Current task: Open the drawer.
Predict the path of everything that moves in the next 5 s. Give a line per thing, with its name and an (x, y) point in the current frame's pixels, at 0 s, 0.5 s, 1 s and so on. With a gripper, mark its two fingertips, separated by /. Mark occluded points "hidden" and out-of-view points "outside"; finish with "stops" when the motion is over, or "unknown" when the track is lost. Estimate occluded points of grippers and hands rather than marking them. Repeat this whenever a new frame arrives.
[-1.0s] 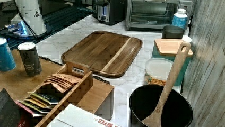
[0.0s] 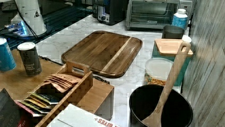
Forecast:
wooden drawer with black handle: (57, 98) (57, 98) (57, 98) (57, 98) (57, 98) (57, 98) (57, 98) (57, 98) (59, 96) (68, 85) (78, 74)
black robot gripper: outside outside (71, 47)/(94, 42) (69, 53)/(91, 49) (67, 60)/(88, 56) (65, 66)/(86, 63) (65, 68)/(86, 65) (65, 71)/(87, 68) (67, 71)/(89, 68) (79, 62)/(97, 60) (91, 54)/(106, 52)

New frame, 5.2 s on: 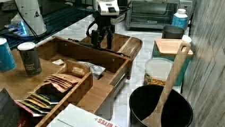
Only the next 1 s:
wooden drawer with black handle: (81, 69) (83, 67) (84, 66)

